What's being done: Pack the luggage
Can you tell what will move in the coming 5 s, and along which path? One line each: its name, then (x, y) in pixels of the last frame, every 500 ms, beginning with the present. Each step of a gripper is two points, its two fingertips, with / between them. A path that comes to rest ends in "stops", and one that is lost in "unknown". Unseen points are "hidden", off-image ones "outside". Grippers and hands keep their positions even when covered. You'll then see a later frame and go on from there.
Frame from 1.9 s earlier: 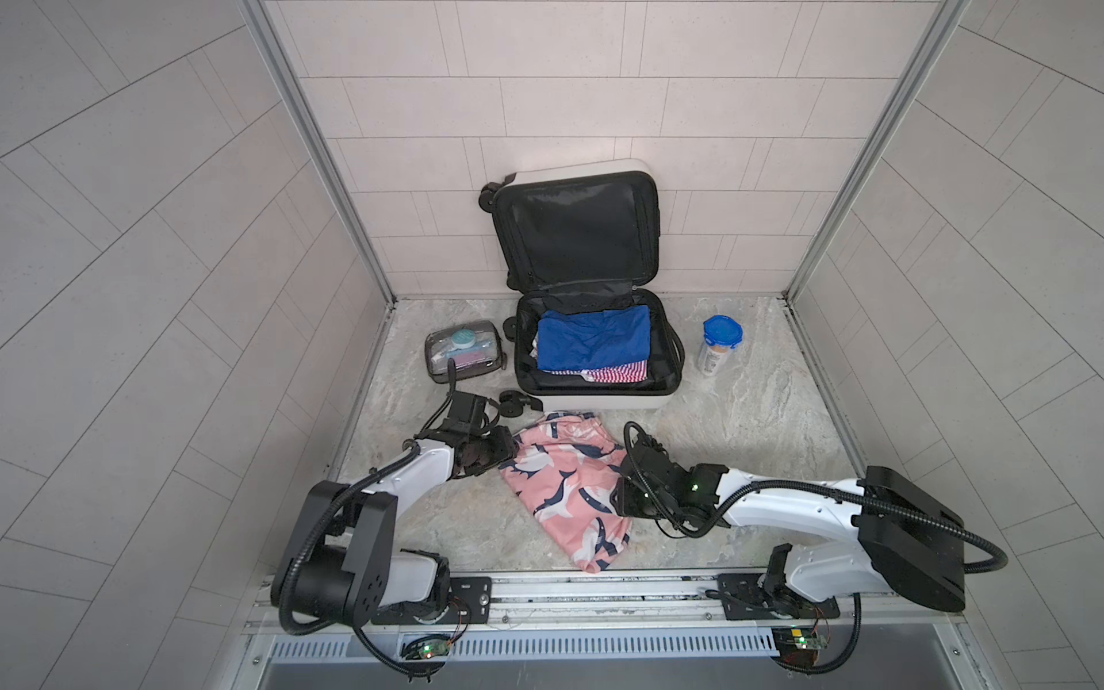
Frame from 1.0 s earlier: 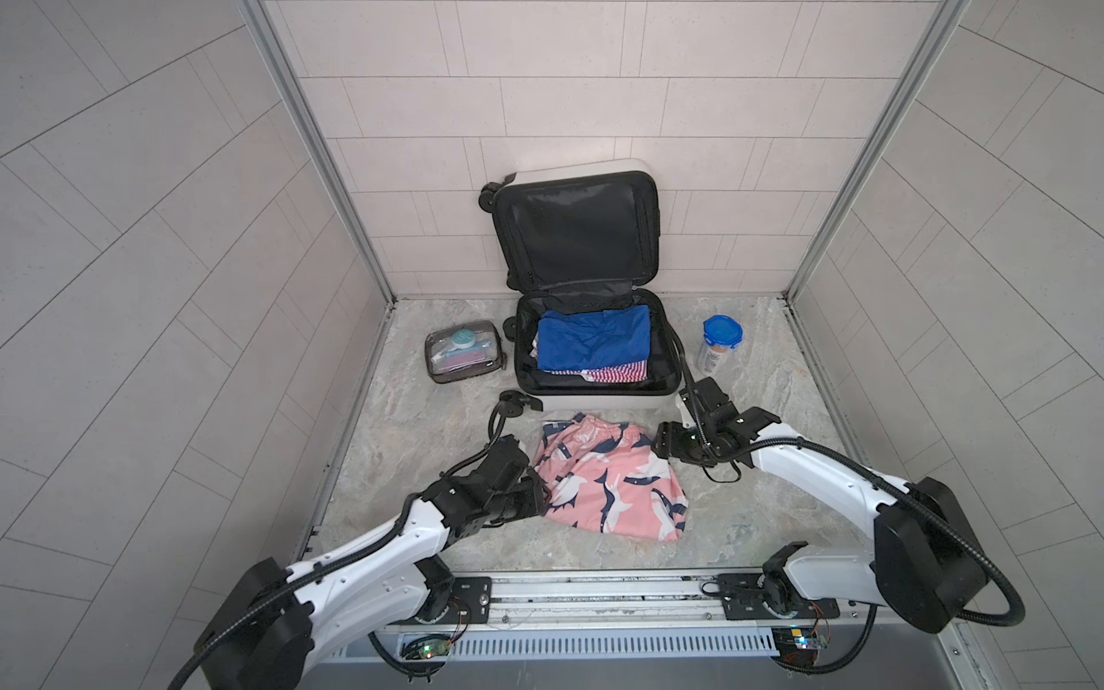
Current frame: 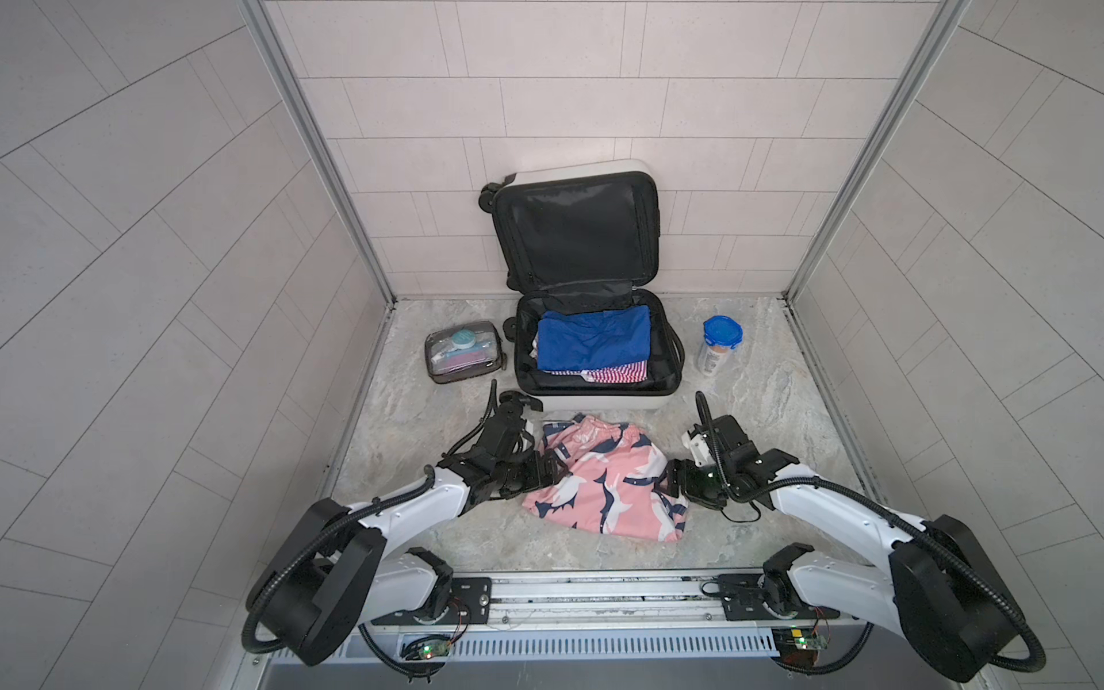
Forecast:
pink shark-print garment: (607, 478) (607, 476) (605, 433) (599, 367) (592, 316) (592, 336) stops
left gripper: (566, 478)/(561, 457) (557, 480)/(555, 473) (559, 426)/(557, 419) (556, 364)/(555, 357) (552, 316)/(552, 309) (550, 331)/(550, 324) (538, 326)/(542, 310) (554, 315)/(556, 299) (559, 332)/(559, 319) (554, 328)/(556, 314) (502, 313)/(505, 297)
right gripper: (656, 490)/(662, 471) (657, 480)/(659, 473) (650, 424)/(652, 417) (641, 354)/(642, 347) (630, 300)/(631, 293) (633, 314)/(635, 307) (642, 316)/(638, 300) (624, 296)/(624, 281) (619, 322)/(621, 310) (614, 319)/(616, 306) (609, 320)/(607, 304)

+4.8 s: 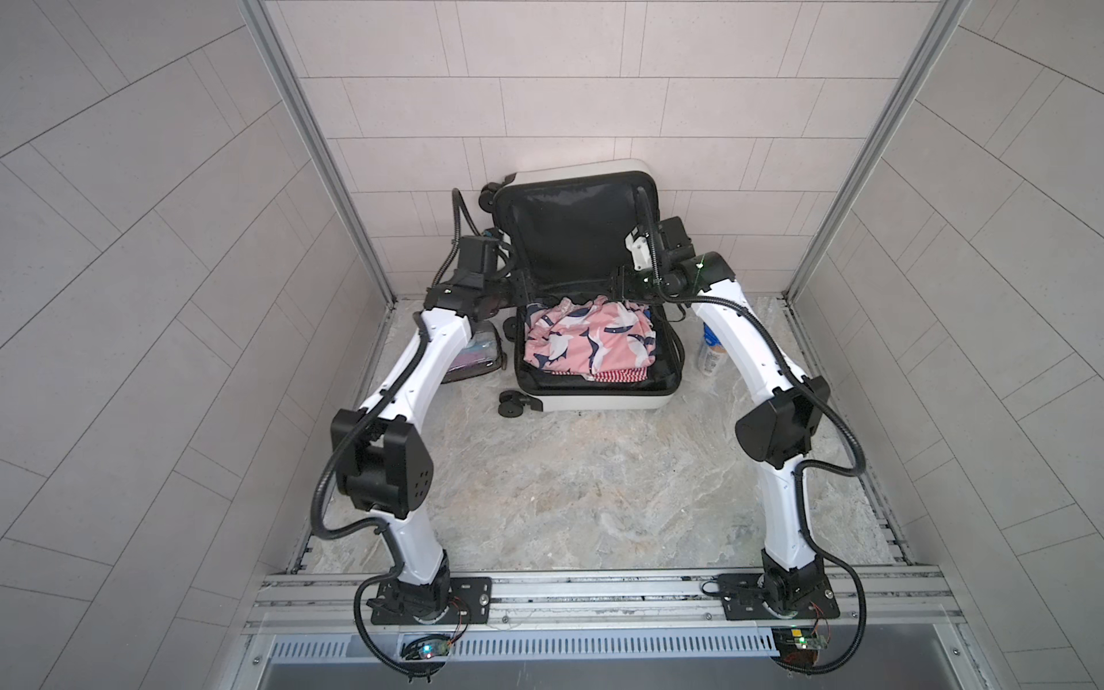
clear toiletry pouch with black trim: (464, 352) (464, 352) (464, 352) (464, 352) (462, 357) (452, 376) (462, 383) (477, 386) (519, 373) (551, 349) (561, 339)
left gripper: (523, 300)/(526, 285) (472, 333)/(474, 316) (432, 359)/(433, 342) (434, 360)/(434, 346) (429, 361)/(428, 354) (421, 374)/(419, 367) (435, 371)/(434, 365) (456, 367)/(454, 360) (501, 354)/(499, 346) (526, 332)/(524, 324) (534, 325)/(532, 316)
right gripper: (619, 295)/(619, 279) (594, 358)/(590, 340) (573, 408)/(565, 387) (568, 405)/(561, 385) (567, 405)/(560, 385) (562, 405)/(555, 385) (538, 404)/(535, 384) (532, 401)/(533, 379) (583, 385)/(590, 358) (580, 370)/(583, 345) (588, 366)/(590, 350)

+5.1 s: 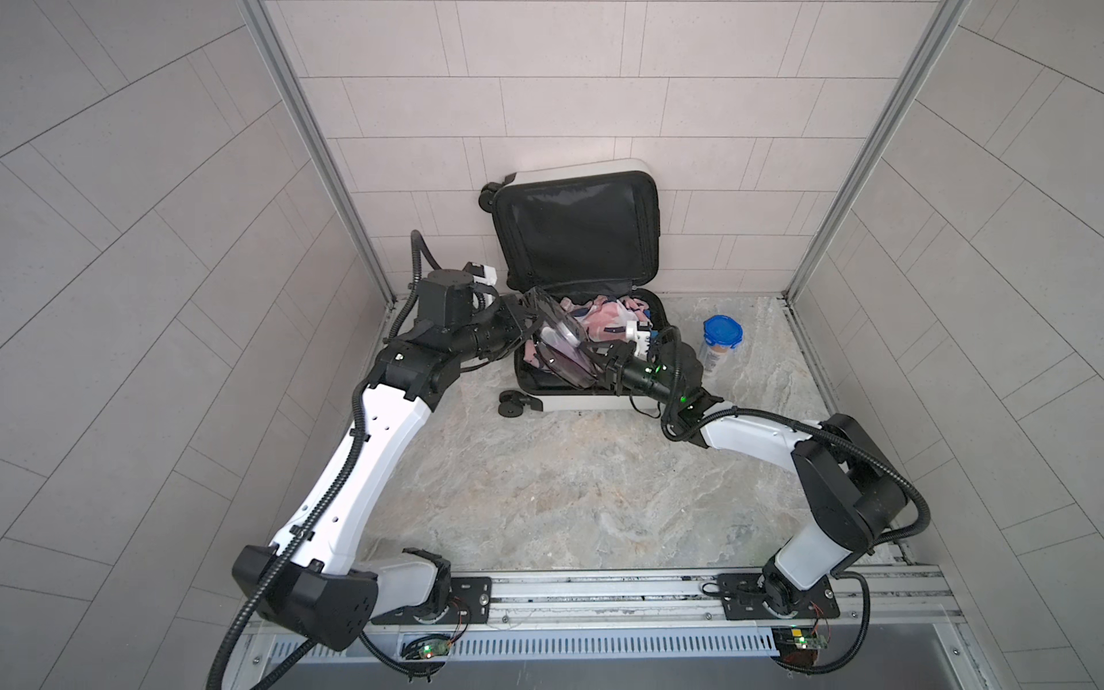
clear toiletry pouch with black trim: (562, 338) (577, 327) (583, 316) (565, 321) (562, 328) stops
left gripper: (535, 324)/(533, 316) (545, 318)/(544, 310) (550, 313)/(550, 306) (534, 320)/(534, 313) (532, 324)/(533, 316) (534, 320)/(539, 306) (529, 308)/(534, 294) (556, 333)/(567, 317) (557, 358)/(565, 339) (558, 383)/(563, 362) (559, 393)/(562, 371)
right gripper: (590, 366)/(592, 352) (607, 337)/(607, 326) (615, 312)/(615, 303) (594, 310)/(594, 301) (592, 322)/(591, 312) (596, 322)/(593, 306) (622, 312)/(621, 294) (687, 317)/(692, 293) (691, 324)/(696, 301) (694, 332)/(699, 309) (691, 335)/(695, 312)

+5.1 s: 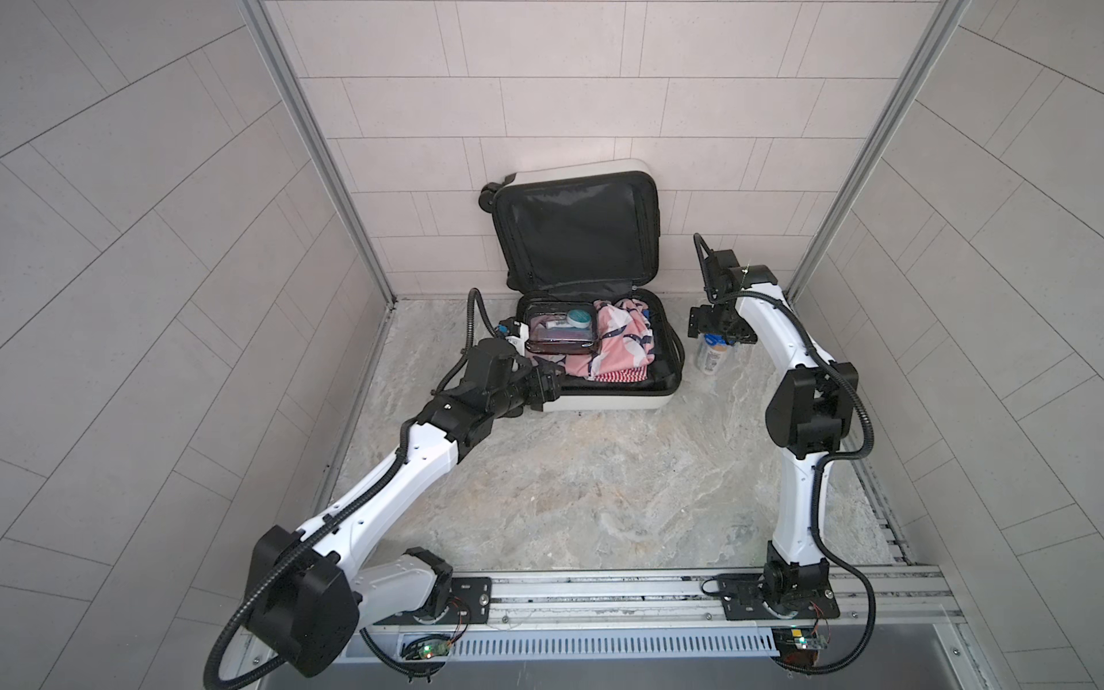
clear container with blue lid: (716, 343) (714, 342) (712, 340) (712, 339) (707, 320) (644, 347) (587, 350) (569, 369) (574, 374) stops
left gripper: (559, 393)/(562, 371) (557, 393)/(561, 371) (557, 393)/(561, 371) (559, 394)/(563, 373) (566, 378)/(568, 355) (569, 370)/(569, 347) (555, 364)/(558, 345) (552, 364)/(555, 345) (552, 364)/(555, 345) (554, 364)/(557, 345) (526, 329)/(528, 306)
right gripper: (690, 335)/(693, 312) (688, 329)/(692, 309) (687, 326)/(690, 307) (687, 325)/(691, 306) (695, 309)/(700, 286) (648, 337)/(650, 316) (592, 340)/(597, 321) (585, 361)/(588, 343) (583, 361)/(590, 342) (600, 354)/(609, 333) (624, 312)/(632, 288)

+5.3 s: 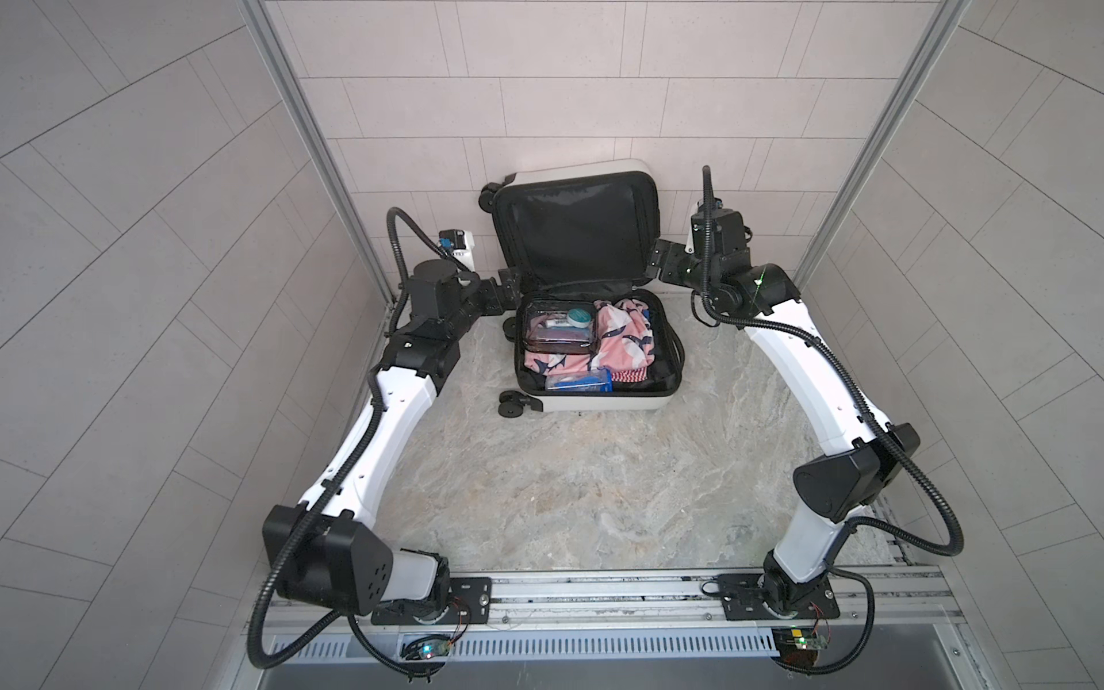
white hard-shell suitcase with black lining: (586, 290) (586, 290) (586, 290) (586, 290) (586, 290) (586, 290) (587, 290) (590, 294) (592, 306) (594, 329) (589, 335)
left gripper: (518, 300)/(516, 273) (511, 291)/(508, 264) (499, 279)/(497, 253) (498, 270)/(495, 244) (505, 259)/(500, 234) (505, 249)/(500, 226) (511, 243)/(507, 219) (517, 240)/(514, 213) (515, 251)/(510, 218) (499, 301)/(485, 259) (492, 322)/(481, 285)
right gripper: (650, 271)/(657, 245) (658, 260)/(665, 233) (651, 261)/(656, 235) (646, 260)/(649, 236) (651, 247)/(652, 221) (653, 237)/(654, 212) (657, 236)/(657, 211) (662, 249)/(664, 224) (670, 280)/(674, 254) (681, 340)/(689, 312) (694, 382)/(700, 355)

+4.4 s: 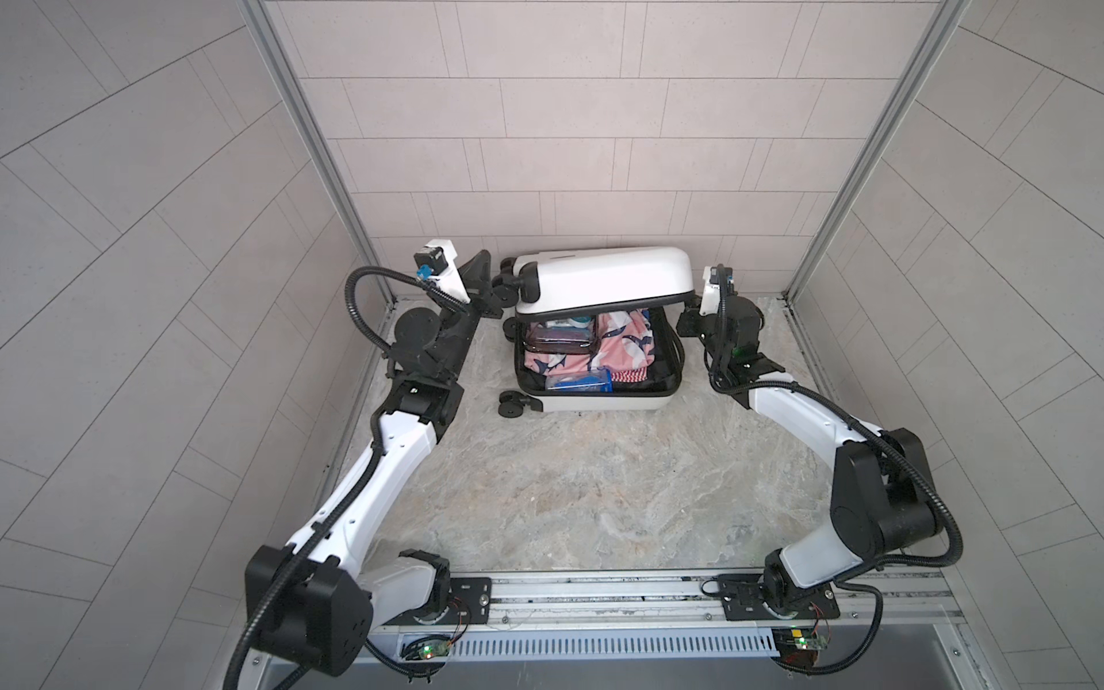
white hard-shell suitcase with black lining: (595, 328) (590, 333) (586, 338) (586, 338) (586, 338) (597, 338) (604, 338) (604, 339) (604, 340) (618, 346) (640, 348)
left gripper: (500, 297)/(486, 254) (494, 318)/(482, 279) (489, 334)/(478, 301) (491, 331)/(482, 304) (511, 334)/(508, 310) (538, 343)/(537, 320) (541, 347)/(539, 326) (531, 349)/(528, 329) (521, 350)/(518, 332) (552, 381)/(548, 360) (595, 415)/(594, 394)
right gripper: (678, 331)/(687, 304) (691, 373)/(698, 347) (699, 405)/(705, 379) (687, 394)/(692, 371) (680, 391)/(687, 368) (686, 391)/(693, 368) (694, 389)/(703, 367) (702, 387)/(713, 365) (709, 385)/(722, 364) (721, 389)/(737, 368) (726, 392)/(743, 373)

